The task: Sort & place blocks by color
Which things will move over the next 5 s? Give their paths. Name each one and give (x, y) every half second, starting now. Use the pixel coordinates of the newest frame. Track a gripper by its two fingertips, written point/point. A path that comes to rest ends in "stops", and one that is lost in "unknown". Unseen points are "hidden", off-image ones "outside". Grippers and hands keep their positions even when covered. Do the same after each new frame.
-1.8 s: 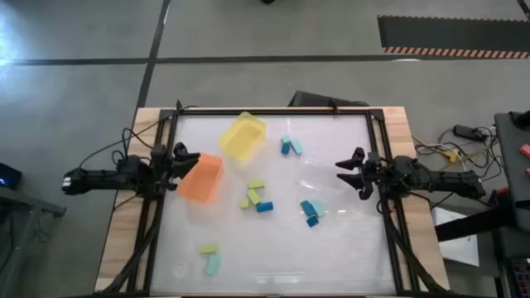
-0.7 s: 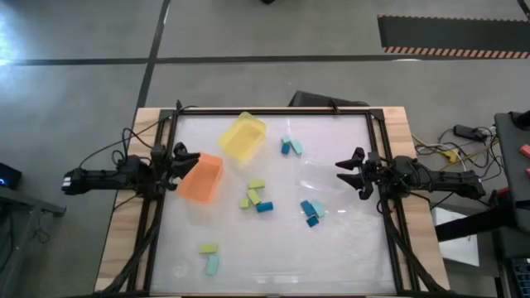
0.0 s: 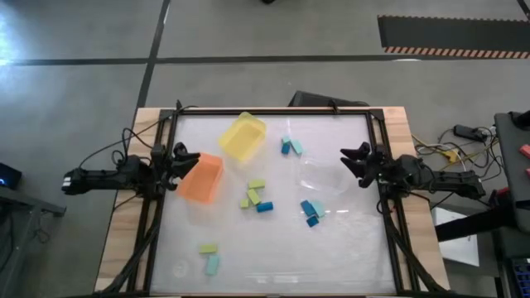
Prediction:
robot's left gripper: (204, 158)/(203, 161) (187, 147)/(185, 151) (158, 137)/(154, 141) (172, 128)/(170, 131) (213, 138)/(215, 141) (229, 140)/(232, 144) (221, 132)/(223, 136) (214, 127)/(216, 131) (209, 122)/(211, 126) (201, 116)/(203, 120) (197, 115)/(200, 119)
robot's right gripper: (336, 160)/(336, 153) (350, 137)/(350, 134) (353, 130)/(352, 127) (339, 126)/(342, 123) (329, 124)/(334, 119) (311, 125)/(317, 118) (278, 138)/(282, 128) (264, 163)/(265, 153) (261, 173)/(261, 163) (259, 186)/(258, 176) (257, 188)/(256, 178)

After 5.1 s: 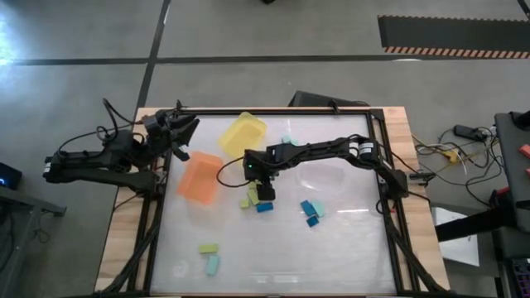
lime green block: (257, 184) (256, 184) (259, 176) (274, 164) (292, 162) (308, 165) (318, 167) (319, 170) hidden (320, 170) (320, 170)
robot's left gripper: (197, 115)/(199, 119) (196, 115)/(198, 118) (197, 115)/(199, 119) (196, 114)/(199, 118) (196, 113)/(198, 117) (196, 113)/(199, 117) (200, 114)/(202, 118) (206, 117)/(209, 120) (220, 125)/(223, 128) (236, 136)/(238, 137) (248, 200)/(250, 200)
robot's right gripper: (257, 188)/(256, 178) (257, 186)/(256, 181) (259, 180)/(259, 175) (277, 165)/(278, 159) (304, 167)/(306, 162) (316, 170)/(318, 165) (318, 171)/(320, 166) (318, 172)/(322, 163) (307, 162)/(313, 156) (309, 162)/(314, 154) (314, 158)/(318, 148)

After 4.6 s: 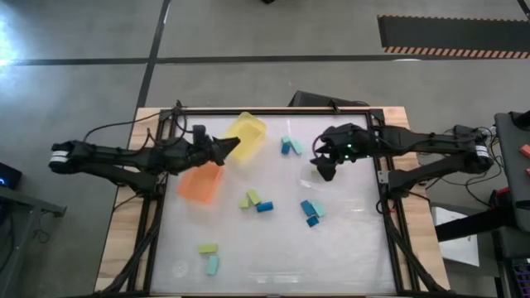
light teal block: (213, 265) (213, 265) (213, 265) (213, 265) (212, 265) (211, 265) (210, 266) (209, 251) (208, 234) (203, 200) (199, 174)
robot's left gripper: (239, 140)/(241, 141) (242, 221)/(244, 221) (213, 272)/(218, 272) (212, 273)/(218, 275) (207, 262)/(219, 267) (206, 261)/(218, 266) (207, 262)/(213, 264) (210, 266)/(216, 268) (206, 229)/(212, 231) (206, 185)/(211, 187) (200, 170)/(205, 173)
robot's right gripper: (311, 160)/(315, 152) (314, 158)/(318, 148) (314, 159)/(318, 148) (315, 159)/(318, 148) (315, 160)/(318, 149) (317, 161)/(320, 150) (317, 161)/(320, 150) (318, 161)/(320, 150) (322, 158)/(325, 148) (321, 155)/(325, 147) (321, 151)/(325, 143)

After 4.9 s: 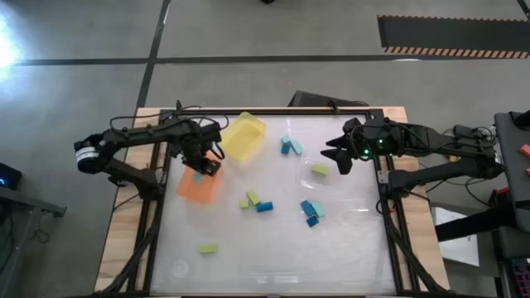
robot's left gripper: (199, 171)/(204, 173) (199, 173)/(204, 175) (199, 171)/(205, 174) (204, 165)/(211, 168) (223, 155)/(228, 156) (239, 149)/(241, 151) (238, 149)/(240, 152) stops
robot's right gripper: (321, 152)/(325, 144) (321, 150)/(326, 142) (321, 150)/(326, 142) (321, 150)/(326, 144) (321, 153)/(325, 147) (315, 159)/(318, 155) (296, 184)/(301, 182) (317, 208)/(327, 204) (323, 215)/(333, 209) (318, 217)/(327, 211) (316, 217)/(324, 210)

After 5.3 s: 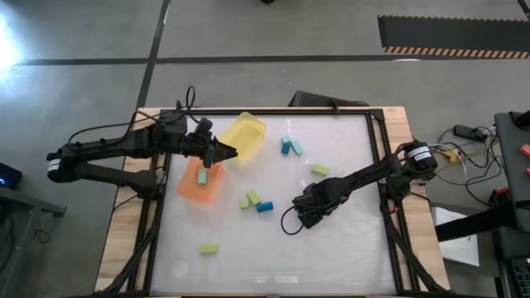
light teal block: hidden hidden (305, 174) (300, 159) (300, 154) (297, 156) (293, 157) (253, 162) (205, 170) (208, 172) (213, 174)
robot's left gripper: (236, 150)/(237, 153) (242, 146)/(243, 149) (265, 145)/(263, 150) (291, 152)/(289, 157) (297, 149)/(296, 155) (297, 149)/(296, 156) (296, 152)/(296, 156) (251, 159)/(255, 162) (204, 166)/(209, 169) (202, 169)/(209, 173) (207, 176)/(217, 181)
robot's right gripper: (317, 216)/(322, 212) (317, 208)/(322, 205) (302, 177)/(304, 172) (297, 165)/(298, 160) (297, 163)/(298, 158) (292, 166)/(293, 161) (292, 165)/(294, 159) (309, 165)/(314, 158) stops

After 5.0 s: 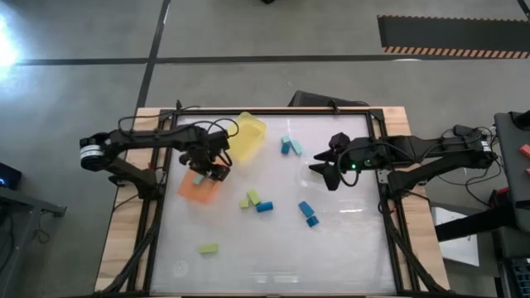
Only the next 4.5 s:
robot's left gripper: (207, 176)/(217, 181) (217, 171)/(228, 170) (215, 169)/(226, 168) (214, 167)/(225, 166) (214, 167)/(226, 165) (214, 167)/(226, 165) (215, 162)/(225, 164) (234, 173)/(240, 180) (241, 205)/(245, 215) (246, 210)/(249, 221)
robot's right gripper: (309, 167)/(313, 159) (309, 167)/(313, 159) (309, 167)/(313, 159) (309, 167)/(313, 159) (309, 167)/(313, 158) (309, 167)/(313, 159) (309, 167)/(313, 159) (305, 153)/(310, 145) (302, 175)/(304, 166) (311, 198)/(313, 188)

